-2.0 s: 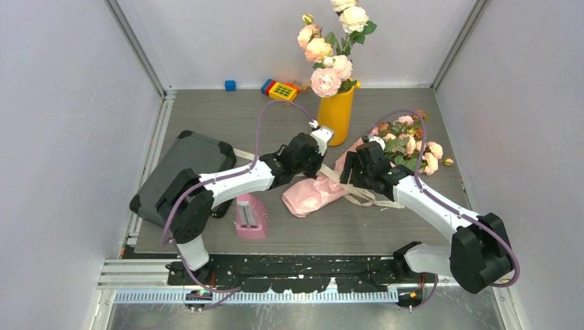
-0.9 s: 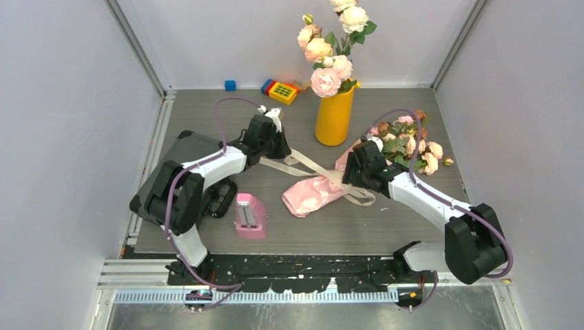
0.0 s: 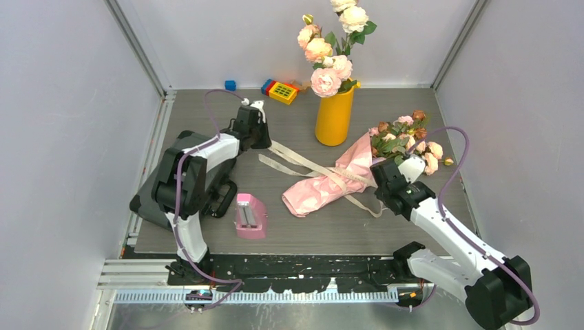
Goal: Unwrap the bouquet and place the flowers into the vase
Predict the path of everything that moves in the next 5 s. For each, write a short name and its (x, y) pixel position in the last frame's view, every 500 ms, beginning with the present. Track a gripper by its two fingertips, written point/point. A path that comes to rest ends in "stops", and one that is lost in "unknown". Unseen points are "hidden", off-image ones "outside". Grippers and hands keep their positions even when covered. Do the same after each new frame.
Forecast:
cream ribbon: (325, 173) (331, 177) (337, 182) (341, 186) (341, 185) (341, 184) (347, 180) (353, 187) (347, 192) stops
robot's left gripper: (268, 142)/(270, 142) (261, 139)/(276, 139) (310, 159)/(328, 166) (323, 166)/(339, 175) (326, 174)/(337, 180) (326, 171)/(331, 174) (310, 154)/(311, 154) (277, 141)/(278, 141) (255, 139)/(270, 138) (265, 138)/(285, 139) (302, 182)/(319, 191)
robot's right gripper: (385, 191)/(387, 192) (385, 191)/(401, 203) (350, 180)/(369, 184) (342, 178)/(360, 181) (345, 180)/(356, 181) (354, 179)/(355, 179) (383, 178)/(383, 178) (439, 182)/(439, 182) (465, 196)/(474, 213) (417, 175)/(438, 192) (358, 188)/(376, 196)

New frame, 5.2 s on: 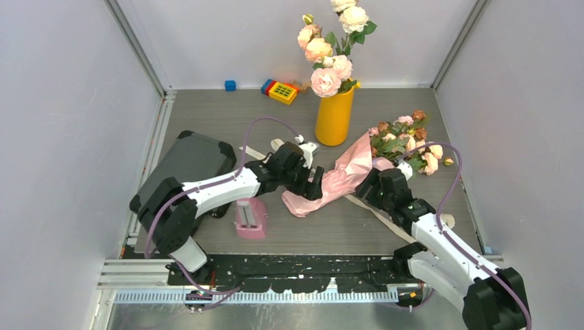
robot's left gripper: (303, 186)/(321, 194) (306, 181)/(323, 188) (313, 175)/(328, 183) (314, 178)/(325, 184) (313, 171)/(330, 181) (317, 172)/(334, 182) (318, 179)/(330, 186) (318, 176)/(329, 183) (312, 157)/(329, 170) (318, 186)/(332, 203) (314, 191)/(330, 206)
robot's right gripper: (357, 189)/(374, 197) (360, 186)/(369, 191) (363, 191)/(364, 191) (364, 186)/(364, 186) (367, 184)/(377, 190) (365, 182)/(375, 189) (362, 183)/(364, 185) (360, 176)/(360, 176) (361, 171)/(361, 171) (366, 166)/(371, 171) (372, 185)/(385, 198)

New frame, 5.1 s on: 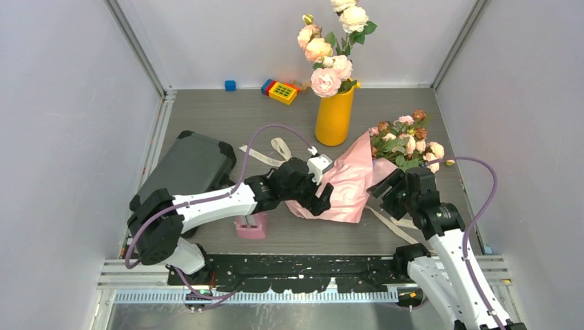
pink and purple wrapping paper: (341, 184) (340, 183) (338, 178) (335, 175) (332, 176) (330, 176) (327, 174) (322, 168) (318, 164) stops
robot's left gripper: (314, 190)/(330, 206) (312, 186)/(328, 203) (311, 180)/(326, 201) (307, 163)/(328, 181) (303, 154)/(321, 165) (322, 153)/(325, 155) (316, 143)/(316, 143) (301, 124)/(302, 124) (276, 116)/(277, 117) (265, 119)/(274, 122) (276, 116)/(295, 122)
robot's right gripper: (368, 191)/(380, 204) (359, 198)/(361, 201) (350, 169)/(350, 169) (330, 149)/(330, 149) (329, 144)/(329, 144) (329, 145)/(329, 145) (335, 146)/(338, 149) (349, 151)/(364, 163) (355, 175)/(373, 188) (353, 175)/(372, 187) (361, 164)/(379, 174)

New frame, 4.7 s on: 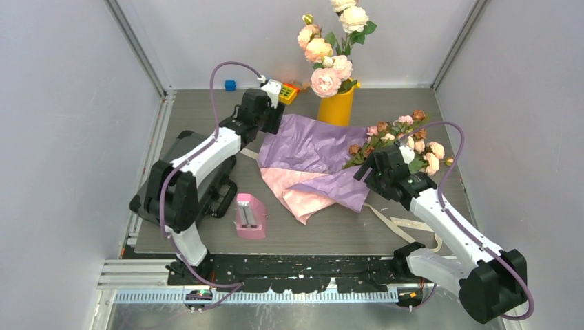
pink and purple wrapping paper: (316, 166) (316, 166) (316, 166) (316, 167) (316, 167) (317, 168) (318, 170) (324, 176) (330, 185) stops
robot's left gripper: (262, 116)/(278, 122) (288, 127)/(306, 133) (300, 169)/(315, 173) (317, 193)/(332, 198) (321, 186)/(338, 193) (309, 146)/(326, 150) (300, 152)/(317, 155) (291, 150)/(307, 151) (290, 149)/(306, 148) (288, 137)/(306, 139) (290, 132)/(308, 136)
robot's right gripper: (357, 175)/(376, 187) (355, 160)/(371, 168) (336, 166)/(348, 172) (339, 171)/(351, 177) (350, 169)/(370, 178) (362, 195)/(382, 206) (357, 193)/(359, 195) (378, 190)/(378, 190) (396, 220)/(400, 224) (400, 205)/(415, 219) (369, 191)/(382, 200)

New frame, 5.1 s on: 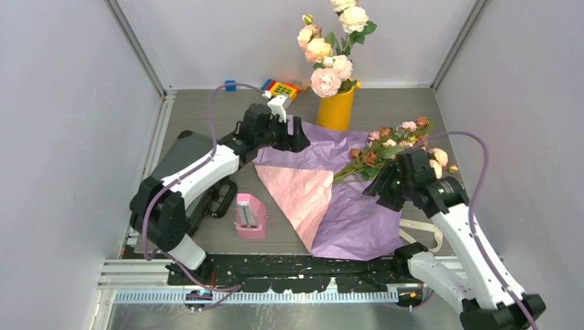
pink and purple wrapping paper: (331, 190) (331, 191) (331, 193) (331, 193) (331, 193) (329, 194) (327, 194) (324, 195) (321, 197) stops
robot's left gripper: (290, 138)/(309, 142) (285, 163)/(303, 165) (273, 164)/(293, 168) (249, 155)/(270, 159) (232, 150)/(256, 156) (229, 153)/(253, 160) (227, 153)/(251, 160) (227, 153)/(251, 160) (227, 153)/(251, 160) (229, 154)/(252, 160) (237, 156)/(260, 165)
robot's right gripper: (365, 192)/(377, 201) (354, 215)/(366, 223) (360, 219)/(373, 228) (358, 210)/(373, 220) (330, 178)/(343, 186) (315, 182)/(325, 187) (294, 196)/(305, 198) (274, 220)/(286, 218) (264, 224)/(275, 221) (262, 222)/(273, 219) (273, 212)/(290, 207)

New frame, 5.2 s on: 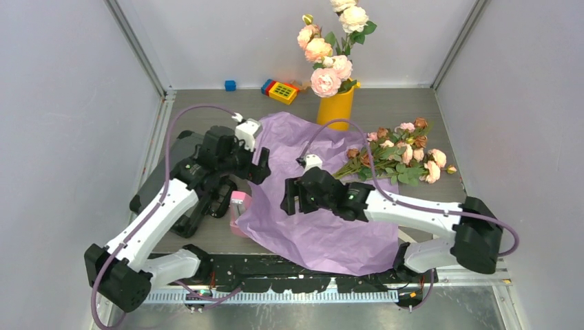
rust-brown rose stem: (354, 162) (354, 162) (354, 162) (354, 162) (354, 162) (354, 162) (354, 162) (354, 162) (352, 159) (354, 147) (358, 141)
robot's left gripper: (249, 161)/(271, 172) (283, 187)/(302, 198) (276, 203)/(296, 212) (268, 206)/(289, 214) (293, 183)/(311, 193) (318, 174)/(326, 181) (326, 176)/(330, 180) (329, 177)/(330, 178) (329, 177)/(329, 177) (335, 173)/(336, 174) (341, 173)/(342, 174)
robot's right gripper: (282, 206)/(301, 201) (330, 197)/(348, 200) (352, 201)/(366, 207) (356, 200)/(371, 207) (357, 191)/(372, 197) (361, 187)/(376, 194) (363, 188)/(378, 195) (364, 188)/(378, 196) (366, 187)/(381, 194) (367, 170)/(383, 178) (344, 165)/(355, 170)

